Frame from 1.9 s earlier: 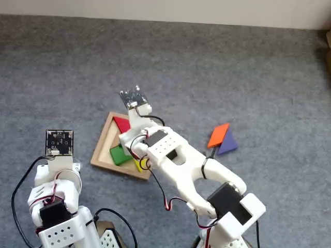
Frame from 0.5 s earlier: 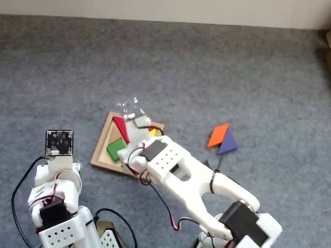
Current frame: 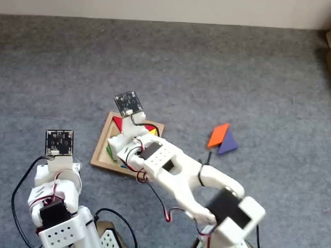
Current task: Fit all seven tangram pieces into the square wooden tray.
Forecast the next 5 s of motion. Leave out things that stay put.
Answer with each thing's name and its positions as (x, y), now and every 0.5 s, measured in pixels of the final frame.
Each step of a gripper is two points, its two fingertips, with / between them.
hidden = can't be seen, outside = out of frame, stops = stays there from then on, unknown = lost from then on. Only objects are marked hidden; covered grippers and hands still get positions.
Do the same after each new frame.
green square piece: (117, 150) (116, 150) (122, 156) (122, 156) (123, 156) (123, 156) (128, 158) stops
right gripper: (121, 152)/(125, 151) (119, 152)/(124, 150) (123, 153)/(127, 151) (121, 151)/(125, 149) (118, 148)/(122, 146) (119, 151)/(124, 149) (127, 155)/(131, 152) (156, 142)/(161, 139) (190, 120)/(208, 121) (206, 113)/(230, 116) (213, 114)/(236, 118)

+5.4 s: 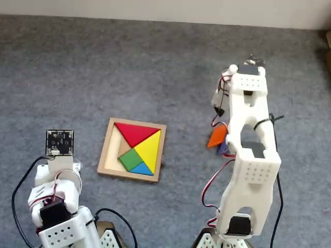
orange parallelogram piece: (218, 135) (212, 139) (199, 144) (201, 147) hidden hidden hidden hidden hidden hidden (200, 141)
purple triangle piece: (228, 143) (225, 150) hidden (219, 158) hidden hidden hidden hidden hidden hidden (219, 158)
right gripper: (219, 115)/(241, 120) (210, 128)/(231, 132) (189, 135)/(211, 135) (189, 151)/(207, 142) (194, 162)/(208, 154) (197, 159)/(209, 151) (197, 155)/(210, 148) (198, 151)/(210, 144) (197, 148)/(209, 141) (195, 144)/(208, 138) (194, 141)/(207, 135)

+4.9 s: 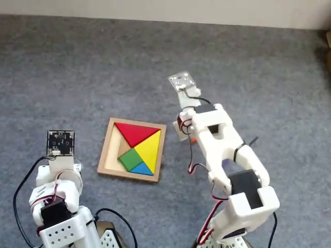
orange parallelogram piece: (200, 141) (203, 139) (203, 139) (174, 139) (157, 157) (165, 152) (168, 161) (170, 160) stops
right gripper: (193, 141)/(206, 135) (198, 141)/(211, 136) (199, 142)/(212, 136) (173, 146)/(184, 138) (155, 164)/(165, 155) (158, 163)/(168, 154) (163, 166)/(174, 158) (169, 162)/(180, 155) (176, 156)/(186, 151) (183, 150)/(193, 145) (201, 145)/(210, 142)

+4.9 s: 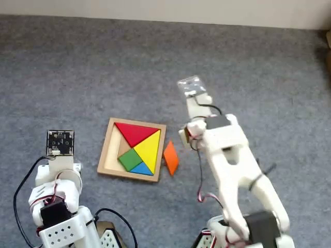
orange parallelogram piece: (171, 158) (171, 158) (171, 158) (171, 158) (172, 159) (171, 167) (169, 176) (168, 177) (165, 172) (165, 170) (166, 169)
left gripper: (63, 168)/(67, 168) (77, 162)/(81, 163) (126, 148)/(134, 152) (160, 154)/(178, 165) (164, 153)/(181, 162) (168, 153)/(183, 159) (169, 160)/(180, 166) (162, 172)/(177, 183) (160, 167)/(172, 176) (160, 165)/(171, 173) (158, 162)/(173, 171)
right gripper: (193, 143)/(203, 139) (230, 155)/(237, 154) (243, 169)/(249, 170) (243, 175)/(249, 176) stops

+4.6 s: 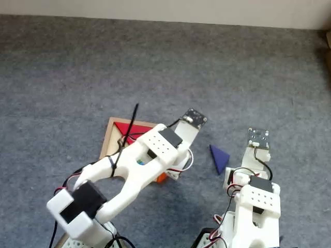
green square piece: (130, 160) (130, 160) (130, 160) (128, 159) (128, 159) (128, 159) (127, 159) (127, 158) (125, 158) (123, 157) hidden
orange parallelogram piece: (165, 170) (166, 168) (166, 167) (166, 164) (165, 163) (165, 163) (163, 163) (163, 163) (159, 166) (154, 168) (153, 169)
left gripper: (160, 164)/(171, 173) (158, 161)/(173, 170) (159, 161)/(173, 171) (160, 156)/(173, 165) (151, 148)/(164, 156) (157, 157)/(177, 169) (153, 158)/(171, 167) (152, 158)/(171, 167) (151, 159)/(166, 167) (150, 160)/(161, 166) (149, 162)/(158, 167)

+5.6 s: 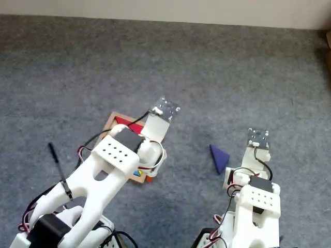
orange parallelogram piece: (152, 170) (141, 159) (130, 147) (123, 145) (119, 144) (119, 141) (115, 143) (116, 143) (115, 142) (110, 136) (107, 132)
left gripper: (147, 165)/(156, 169) (136, 153)/(145, 157) (125, 141)/(134, 145) (118, 138)/(127, 142) (113, 137)/(122, 140) (110, 134)/(121, 135) (104, 134)/(118, 135) (109, 141)/(124, 143) (109, 138)/(121, 142) (105, 132)/(116, 138) (101, 129)/(112, 135)

